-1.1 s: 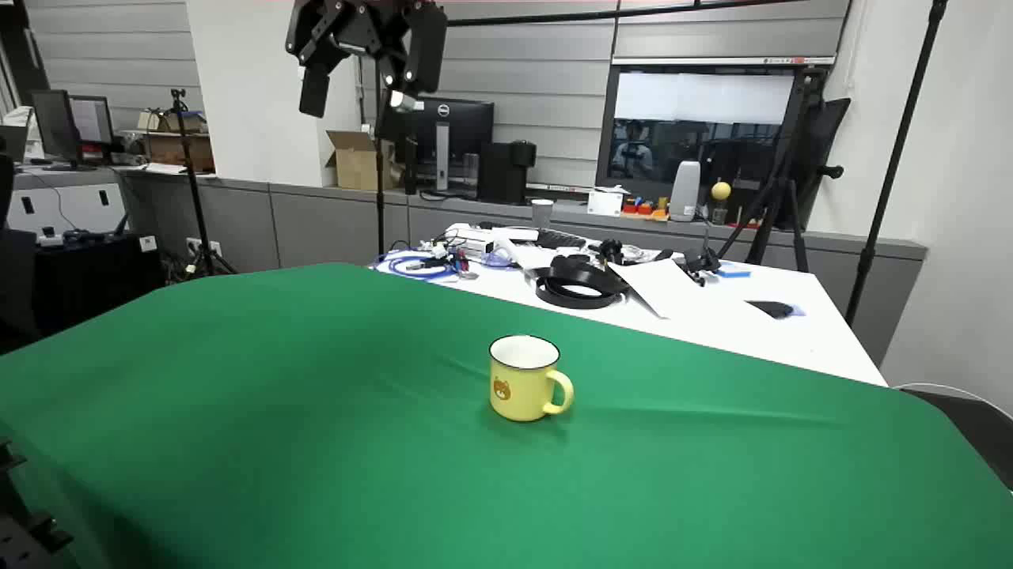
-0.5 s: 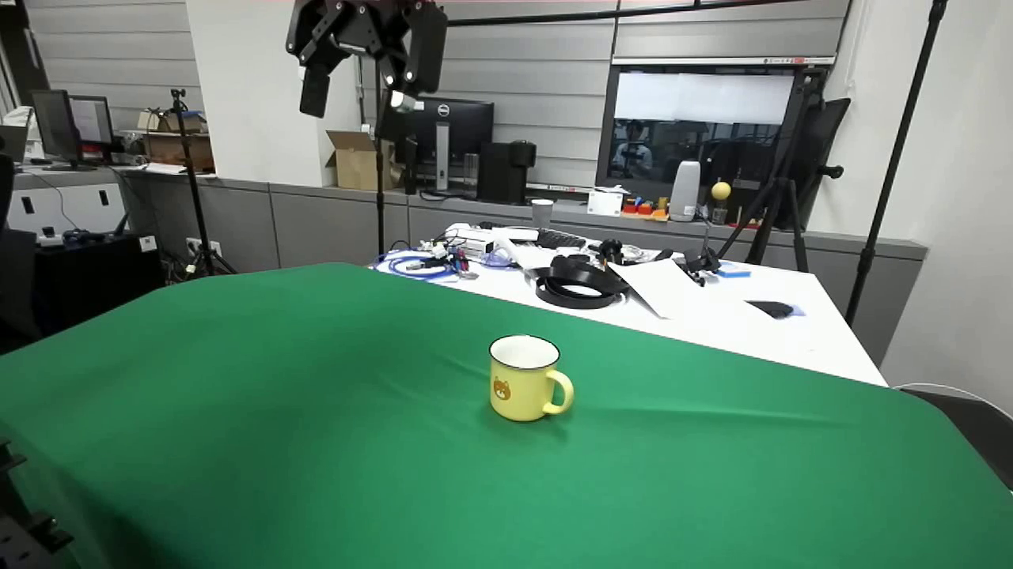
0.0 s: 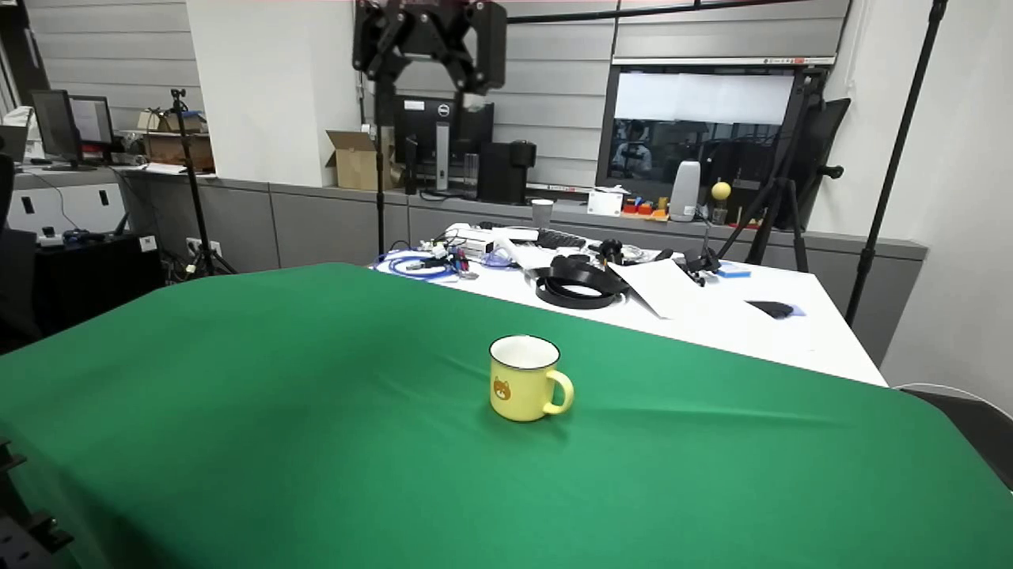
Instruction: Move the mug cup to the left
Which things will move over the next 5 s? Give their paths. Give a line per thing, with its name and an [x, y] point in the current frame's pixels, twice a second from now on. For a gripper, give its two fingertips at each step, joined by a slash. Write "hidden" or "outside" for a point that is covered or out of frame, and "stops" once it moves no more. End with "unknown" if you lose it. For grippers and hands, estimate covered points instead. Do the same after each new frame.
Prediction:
yellow mug: [527, 378] [527, 378] [527, 378] [527, 378] [527, 378] [527, 378] [528, 378] [533, 376] [530, 367] [509, 352] [487, 344]
gripper: [459, 138]/[388, 125] [606, 143]/[533, 150] [619, 162]/[547, 170] [573, 231]/[506, 236] [562, 245]/[496, 247] [535, 311]/[471, 309] [542, 357]/[481, 354] [527, 359]/[497, 357] [511, 356]/[504, 356] [497, 334]/[491, 335] [453, 333]/[447, 333]

